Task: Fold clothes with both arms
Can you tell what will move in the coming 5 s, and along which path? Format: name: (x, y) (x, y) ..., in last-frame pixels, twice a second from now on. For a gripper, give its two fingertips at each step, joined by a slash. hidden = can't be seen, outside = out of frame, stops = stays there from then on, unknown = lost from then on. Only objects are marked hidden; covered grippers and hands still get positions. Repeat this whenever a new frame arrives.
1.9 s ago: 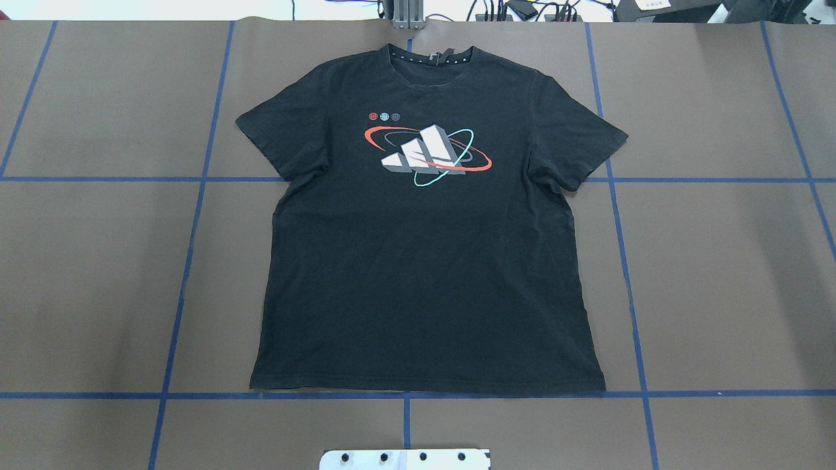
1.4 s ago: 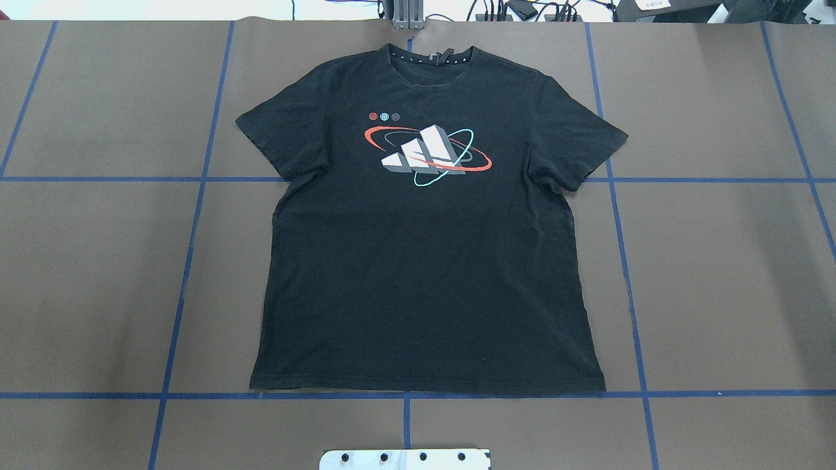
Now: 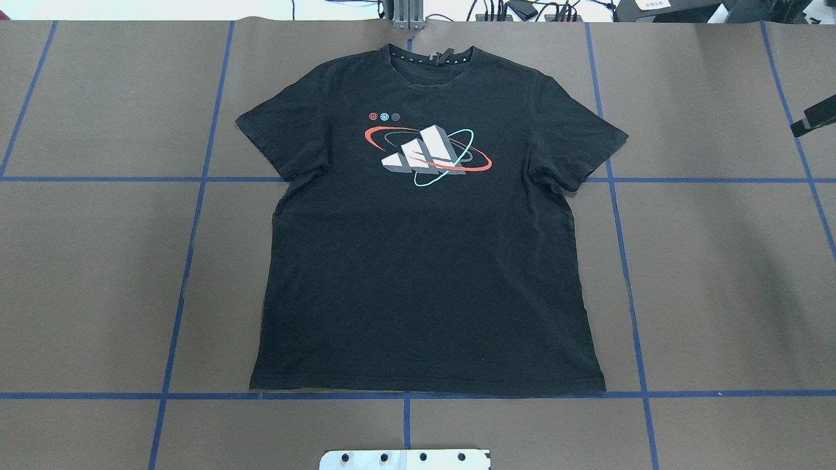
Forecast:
robot's left gripper: outside outside/(6, 53) outside/(31, 57) outside/(38, 58) stops
robot's right gripper: (791, 131)/(835, 122) (714, 112)/(754, 99) (651, 113)/(692, 98) (613, 108)/(648, 96) (599, 118)/(634, 106) (604, 129)/(638, 119) (602, 135)/(629, 128) (602, 139)/(627, 132) (603, 143)/(629, 136) (606, 145)/(630, 139) (612, 142)/(619, 141)

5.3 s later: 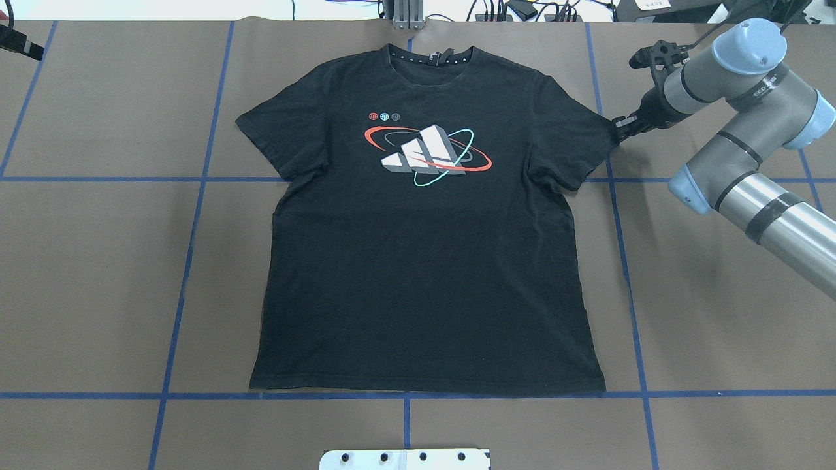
robot's left gripper: outside/(41, 55) outside/(40, 55) outside/(40, 56) outside/(39, 58) outside/(38, 59) outside/(39, 57) (32, 53)/(74, 61) (136, 70)/(176, 73) (202, 103)/(239, 103) (222, 108)/(254, 108) (227, 115)/(256, 114)
robot's right gripper: (614, 139)/(615, 139) (611, 122)/(612, 122) (556, 107)/(557, 107) (497, 94)/(498, 94) (477, 96)/(478, 96) (468, 94)/(481, 93) (444, 77)/(486, 79) (450, 82)/(494, 88) (456, 81)/(499, 88) (461, 75)/(505, 82) (465, 75)/(508, 82)

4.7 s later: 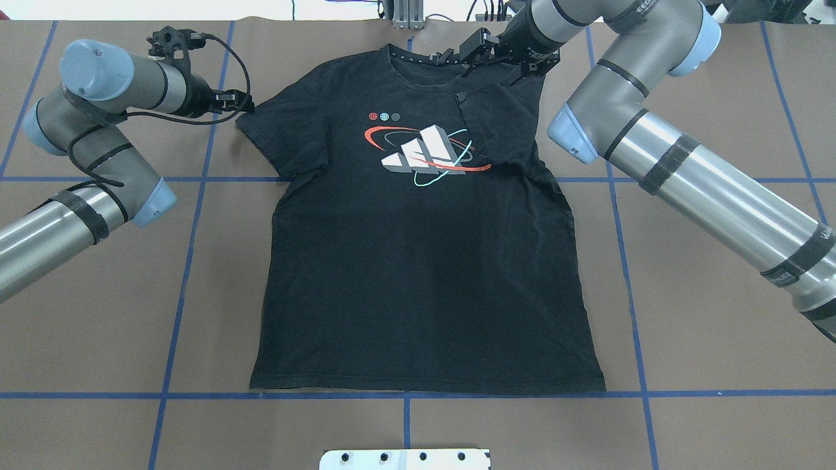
robot's left gripper: (223, 110)/(253, 109) (230, 117)/(258, 118) (231, 120)/(255, 120) (232, 121)/(253, 121) (234, 120)/(252, 120) (235, 121)/(252, 121) (237, 123)/(254, 123) (244, 123)/(249, 123) (252, 119)/(252, 119) (275, 107)/(275, 107) (320, 89)/(320, 89)

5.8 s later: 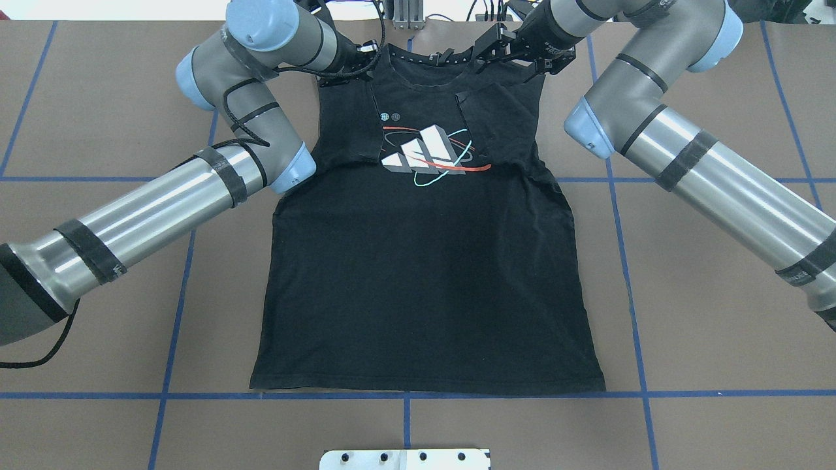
robot's left gripper: (369, 78)/(370, 78) (378, 87)/(378, 87) (378, 83)/(398, 73) (350, 109)/(388, 90) (279, 158)/(320, 139) (204, 206)/(246, 187) (191, 215)/(233, 196) stops
robot's right gripper: (477, 70)/(520, 79) (478, 70)/(521, 79) (479, 71)/(522, 79) (488, 89)/(530, 100) (518, 120)/(558, 139) (561, 181)/(601, 199) (573, 269)/(615, 282) (573, 339)/(618, 347) (570, 365)/(612, 370) stops

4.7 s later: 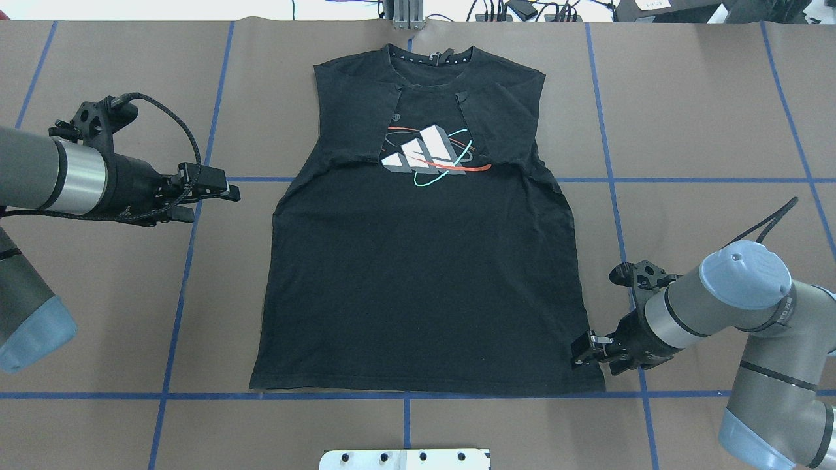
robot's left gripper: (196, 214)/(238, 196) (196, 215)/(238, 196) (196, 215)/(238, 196) (196, 214)/(238, 196) (200, 221)/(242, 203) (229, 282)/(272, 269) (237, 330)/(282, 319) (237, 352)/(284, 342) (239, 366)/(286, 357) (246, 378)/(288, 369) (246, 380)/(288, 371)
robot's right gripper: (573, 366)/(609, 370) (572, 370)/(607, 374) (575, 375)/(604, 377) (588, 379)/(590, 379) (586, 375)/(588, 375) (587, 362)/(588, 362) (593, 350)/(594, 350) (589, 348)/(590, 349) stops

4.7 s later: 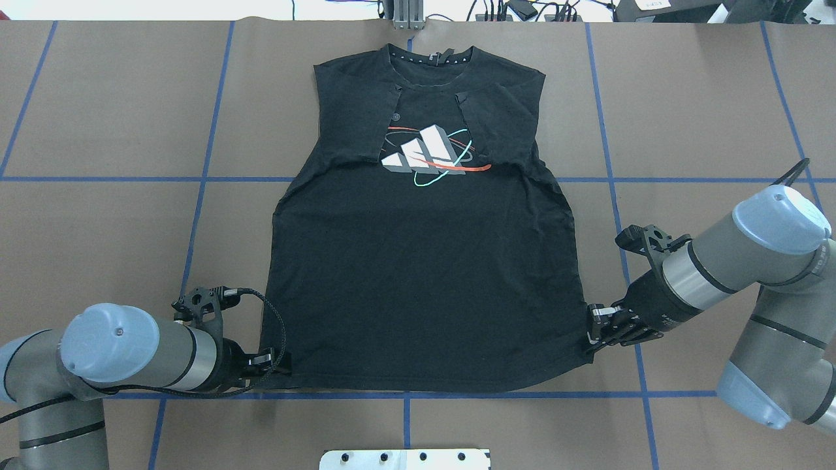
black printed t-shirt: (426, 231) (426, 231) (426, 231) (426, 231) (426, 231) (426, 231) (426, 231) (426, 231) (426, 231) (429, 251) (449, 302)
robot's left gripper: (246, 379)/(288, 370) (245, 380)/(287, 371) (248, 388)/(290, 379) (248, 392)/(291, 384) (246, 392)/(289, 383) (250, 392)/(286, 384) (265, 390)/(283, 386) (276, 387)/(277, 387) (277, 381)/(277, 381) (261, 403)/(262, 403) (248, 453)/(248, 453)
robot's right gripper: (582, 348)/(584, 349) (582, 349)/(583, 349) (581, 349)/(583, 349) (581, 349)/(583, 349) (581, 349)/(582, 349) (582, 349)/(584, 349) (583, 348)/(584, 348) (583, 349)/(584, 349) (584, 348)/(585, 349) (604, 386)/(606, 386) (669, 443)/(670, 443)

